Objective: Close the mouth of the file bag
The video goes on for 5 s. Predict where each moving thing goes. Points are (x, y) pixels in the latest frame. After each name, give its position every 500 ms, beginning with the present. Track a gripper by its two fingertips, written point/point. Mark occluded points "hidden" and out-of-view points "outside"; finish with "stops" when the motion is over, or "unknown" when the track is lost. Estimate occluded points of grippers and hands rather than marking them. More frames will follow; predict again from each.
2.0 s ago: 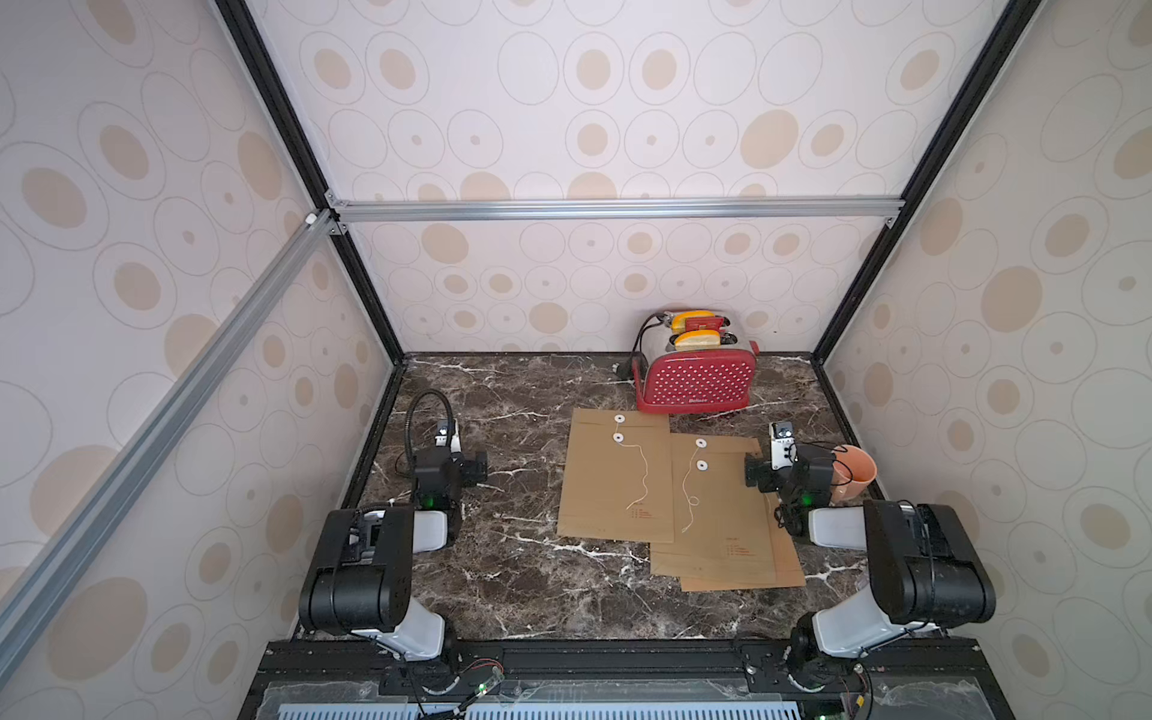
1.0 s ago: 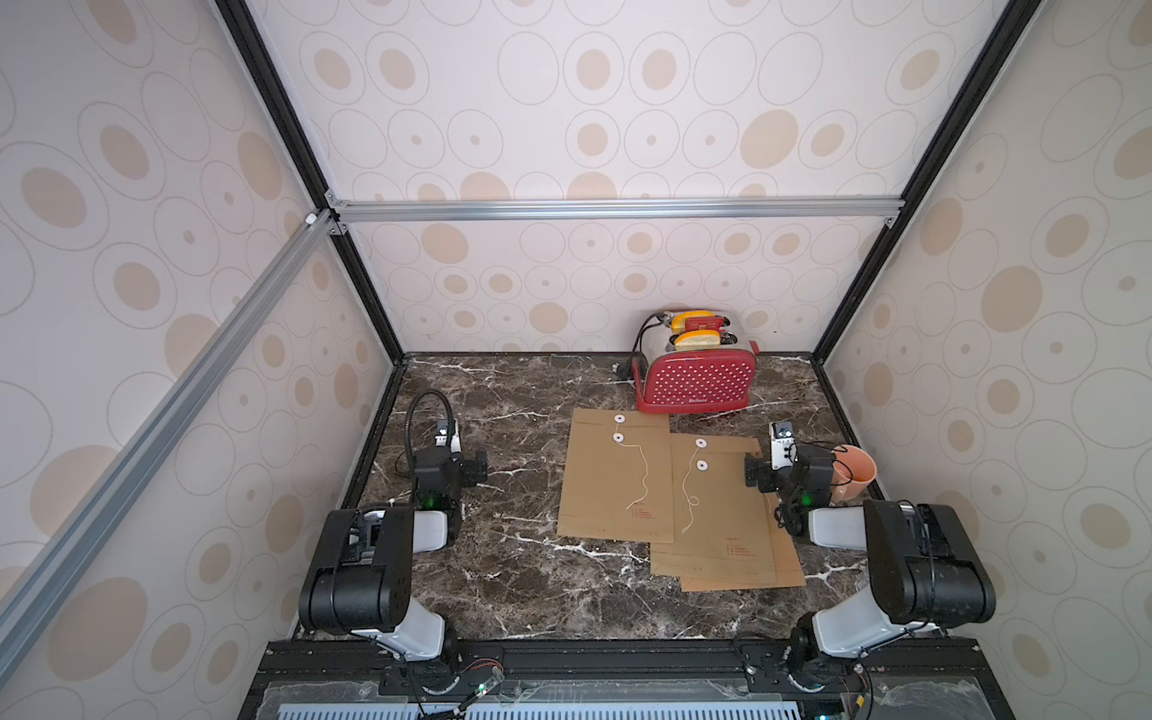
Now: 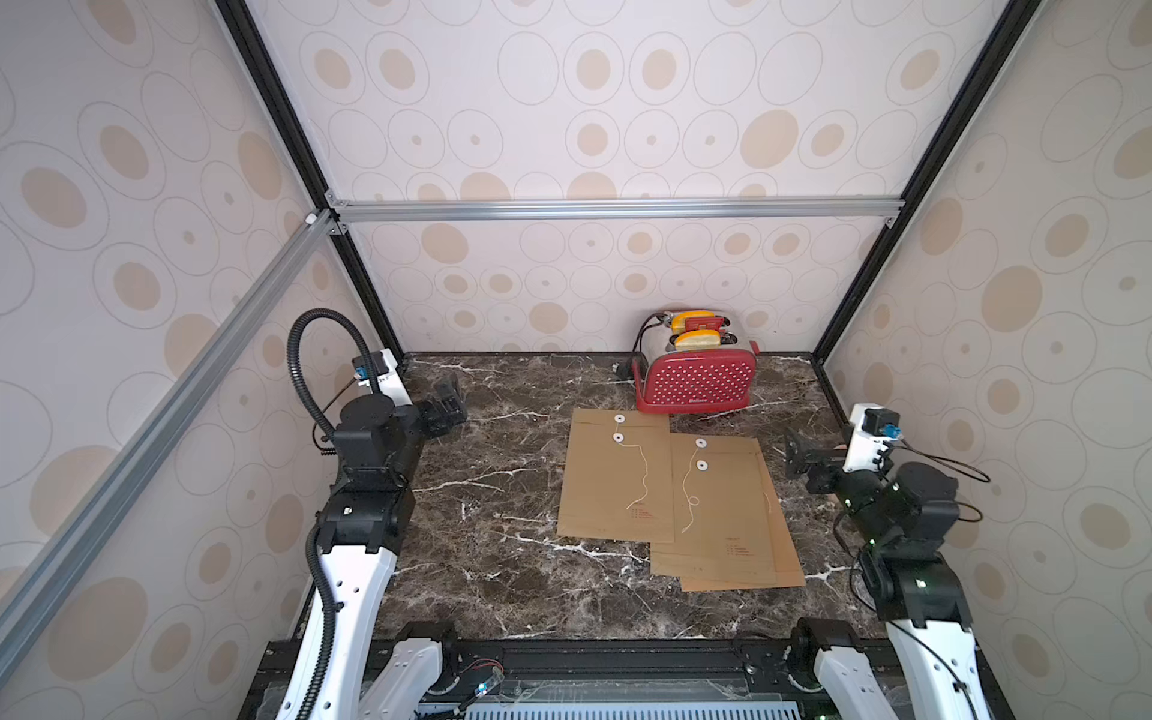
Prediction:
robot's left gripper: (401, 393)/(455, 376) (490, 410)/(521, 395) (500, 431)/(526, 415) (524, 478)/(552, 461) (523, 483)/(550, 468) (535, 493)/(561, 479) (543, 484)/(565, 472) (556, 482)/(576, 472) (568, 475)/(576, 471) stops
robot's right gripper: (787, 428)/(842, 428) (770, 456)/(811, 453) (743, 468)/(776, 469) (697, 485)/(726, 486) (673, 484)/(700, 486) (663, 472)/(687, 475) (663, 473)/(683, 476) (660, 472)/(676, 474) (661, 477)/(675, 480) stops

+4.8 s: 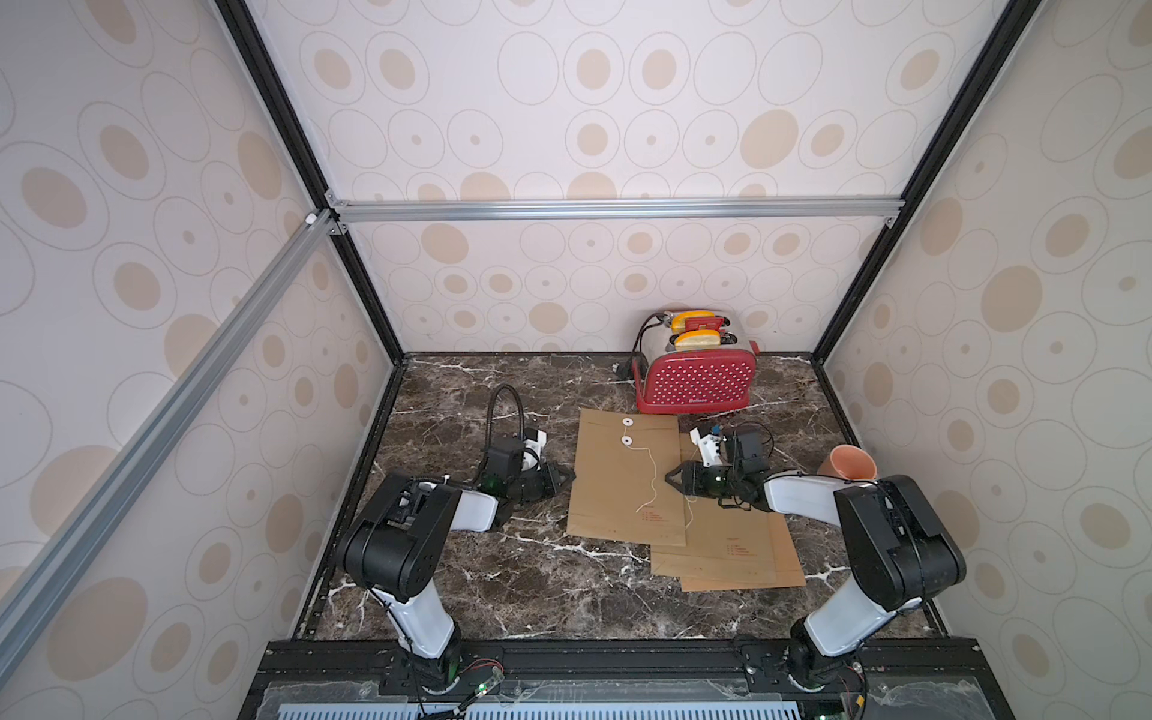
brown paper file bag with string: (628, 477) (628, 479) (625, 481) (628, 479) (619, 469) (608, 456) (607, 444) (625, 412) (655, 382) stops
robot's left gripper: (574, 477)/(575, 476) (572, 479)/(584, 474) (571, 484)/(585, 478) (580, 482)/(581, 481) (577, 468)/(578, 468) (567, 463)/(568, 463) (561, 455)/(563, 455) (568, 423)/(569, 424) (579, 409)/(579, 410) stops
robot's right gripper: (665, 479)/(678, 481) (665, 484)/(677, 486) (665, 485)/(677, 488) (665, 485)/(677, 488) (674, 485)/(688, 487) (683, 490)/(700, 493) (695, 474)/(721, 475) (729, 417)/(745, 414) (738, 377)/(749, 368) (738, 384)/(744, 373) (746, 376)/(750, 365)

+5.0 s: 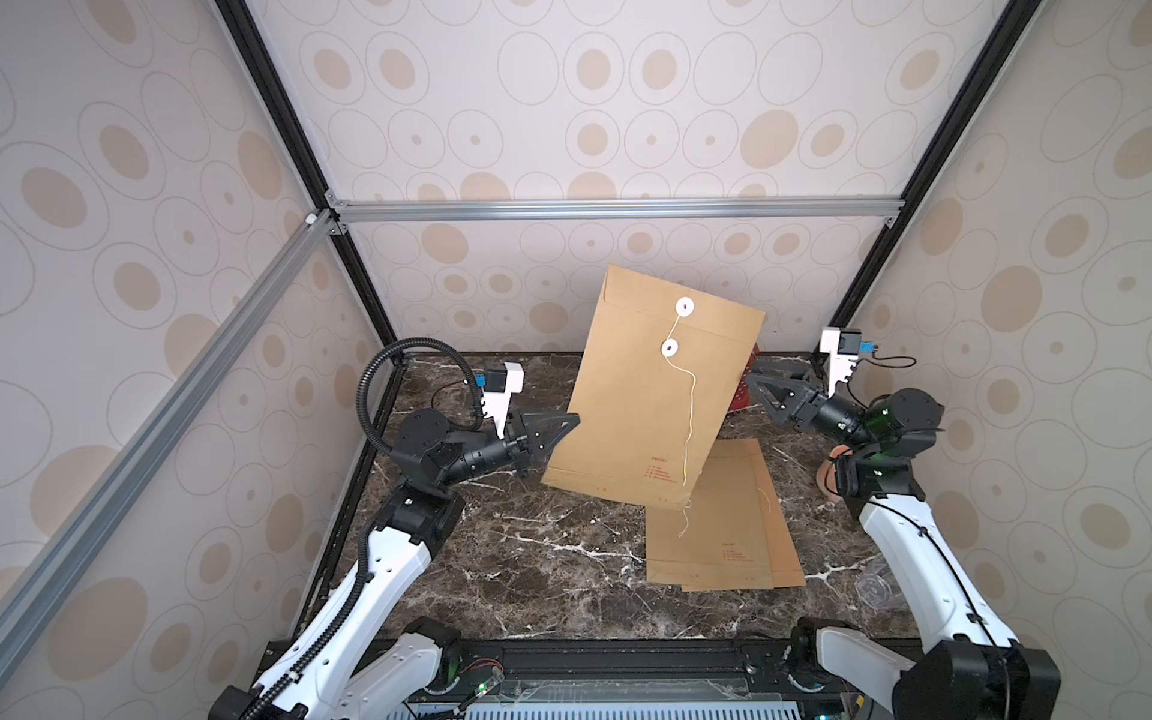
brown paper file bag with string: (650, 389) (648, 389) (653, 394) (654, 401) (655, 407) (658, 410) (659, 422) (644, 429) (637, 430) (640, 429) (620, 433)
robot's left gripper: (577, 416)/(578, 417) (579, 417)/(579, 418) (579, 397)/(595, 414) (586, 376)/(595, 385) (588, 381)/(599, 392) (585, 381)/(601, 395) (584, 378)/(603, 396) (588, 383)/(602, 397) (593, 388)/(598, 394) (596, 391)/(597, 393) (591, 402)/(592, 403)
robot's right gripper: (746, 376)/(750, 365) (722, 378)/(723, 375) (725, 388)/(725, 388) (726, 399)/(727, 399) (713, 406)/(713, 406) (718, 412)/(718, 411) (714, 422)/(714, 421) (704, 438)/(704, 437) (706, 413)/(706, 412) (708, 409)/(708, 408) (709, 416)/(722, 404)

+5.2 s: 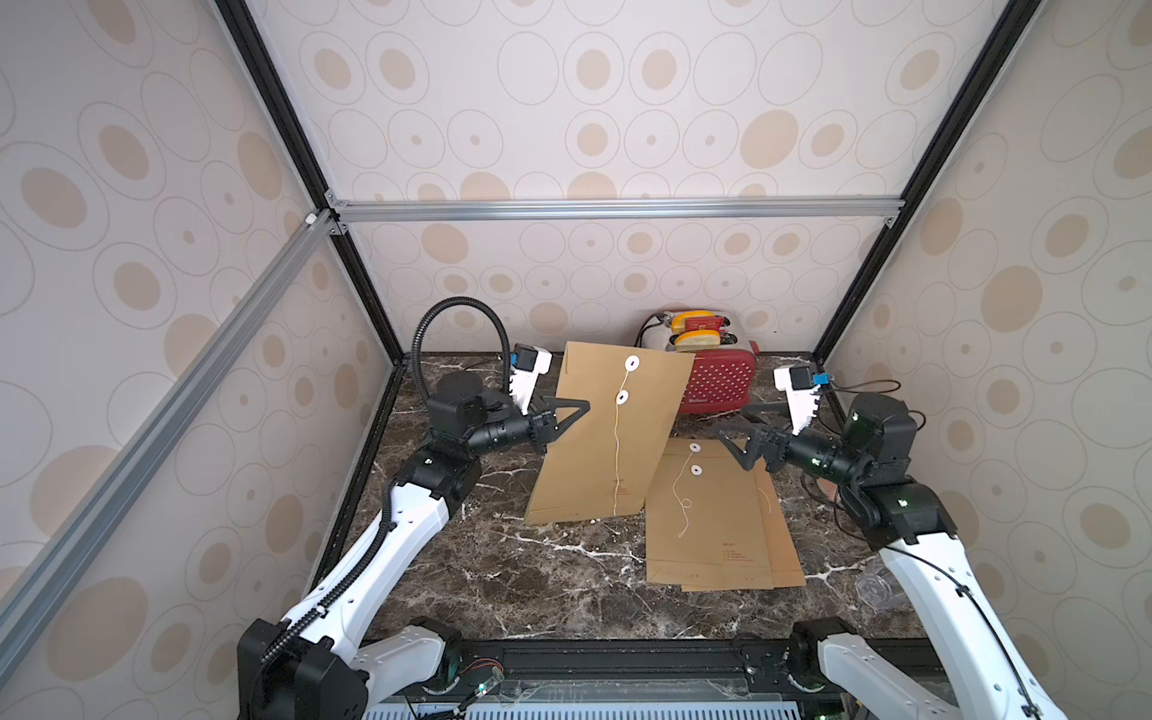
brown paper file bag with string: (610, 434) (601, 448) (610, 451) (624, 447) (633, 444) (637, 439) (636, 434) (635, 432) (633, 429) stops
robot's left gripper: (587, 405)/(588, 406) (595, 428)/(596, 430) (603, 436)/(604, 438) (602, 435)/(603, 437) (606, 429)/(607, 432) (609, 427)/(610, 429) (605, 424)/(606, 427) (605, 424)/(606, 426) (605, 423)/(606, 425) (608, 408)/(609, 409) (599, 395)/(600, 395)
robot's right gripper: (714, 425)/(741, 410) (714, 473)/(737, 462) (676, 487)/(694, 466) (644, 490)/(665, 465) (642, 500)/(662, 474) (643, 498)/(663, 474) (636, 492)/(650, 474) (633, 485)/(642, 473) (638, 477)/(638, 476) (626, 479)/(627, 478) (614, 488)/(614, 487)

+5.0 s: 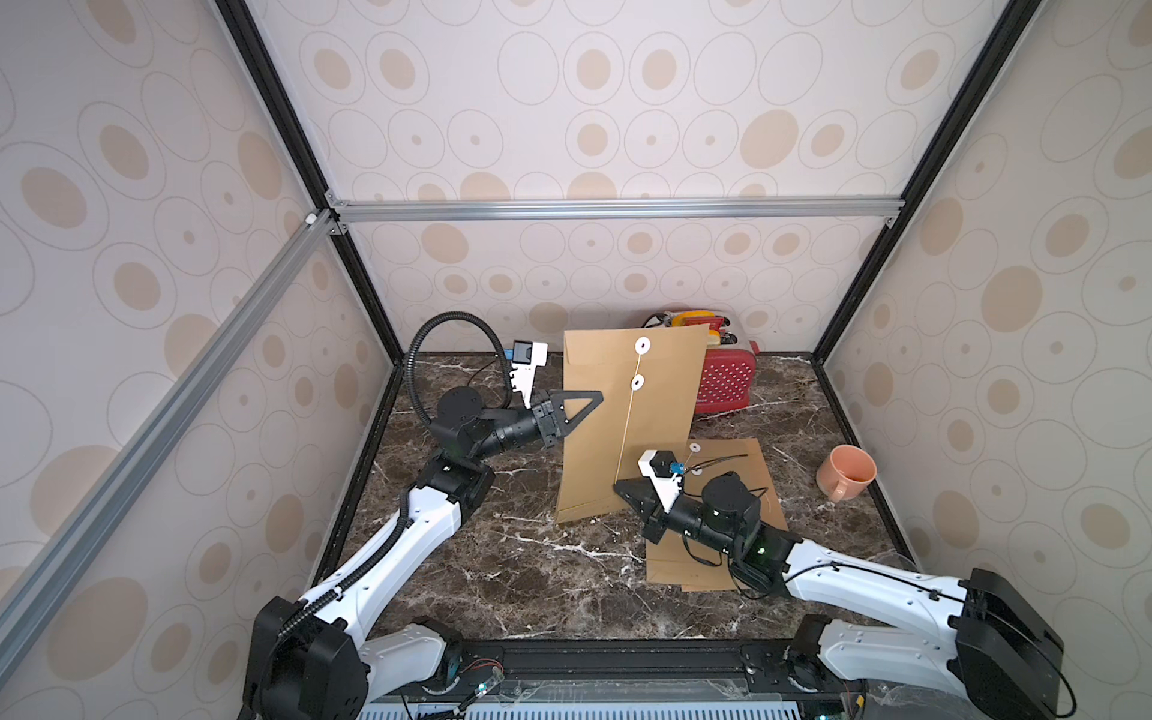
brown paper file bag with string: (628, 423) (630, 425) (634, 434) (635, 441) (632, 444) (635, 448) (626, 452) (626, 457) (629, 462) stops
robot's left gripper: (600, 395)/(600, 395) (602, 396)/(603, 397) (606, 405)/(607, 406) (607, 411)/(608, 412) (606, 412)/(607, 413) (611, 418)/(612, 419) (610, 420)/(611, 421) (612, 426)/(614, 426) (616, 430)/(618, 431) stops
robot's right gripper: (615, 487)/(615, 486) (656, 470)/(657, 470) (700, 428)/(701, 427) (717, 404)/(717, 404) (732, 394)/(733, 394) (748, 377)/(749, 377) (727, 357)/(728, 357) (673, 340)/(674, 339) (634, 344)/(635, 343) (622, 363)/(623, 363) (595, 381)/(596, 381)

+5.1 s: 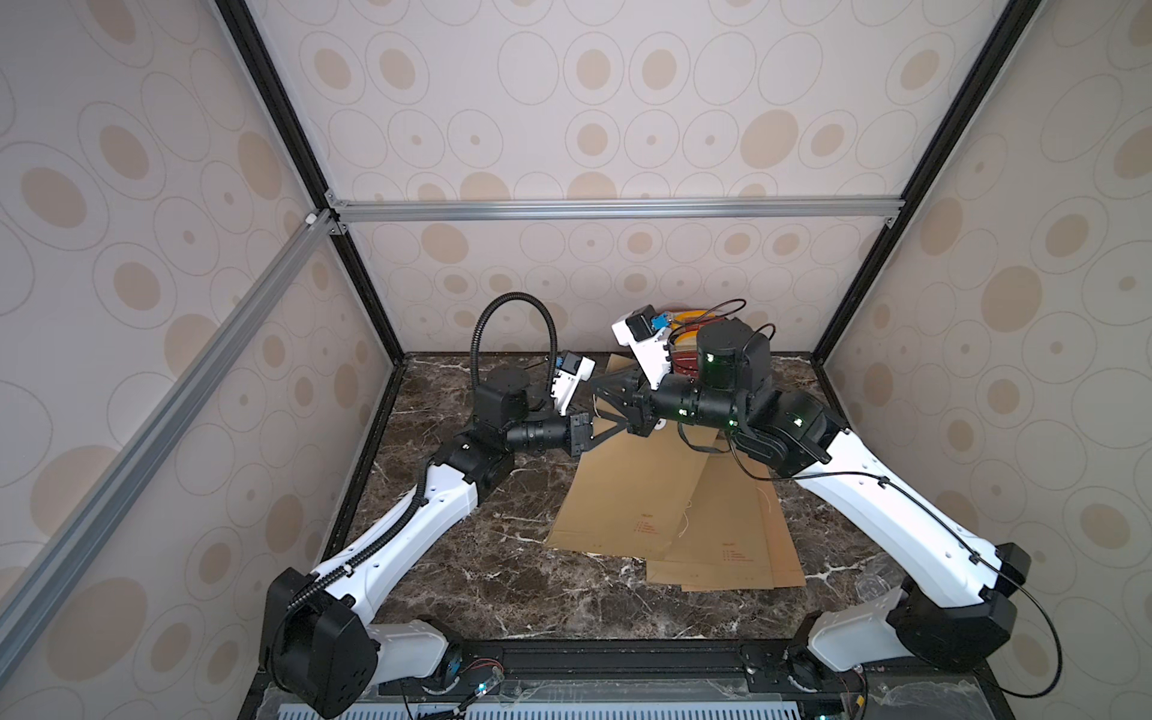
robot's left gripper: (624, 423)/(625, 424) (626, 420)/(627, 421) (621, 415)/(622, 415) (614, 404)/(615, 404) (610, 397)/(611, 397) (610, 397)/(611, 397) (610, 403)/(611, 403) (610, 412)/(611, 413) (614, 419)/(615, 419) stops
robot's right gripper: (591, 385)/(591, 384) (590, 403)/(591, 402) (628, 444)/(629, 443) (627, 467)/(628, 466) (645, 465)/(646, 465) (664, 464)/(665, 464) (676, 464)/(677, 464) (719, 409)/(720, 409) (722, 383)/(723, 382) (711, 378)/(712, 377) (680, 345)/(681, 345)

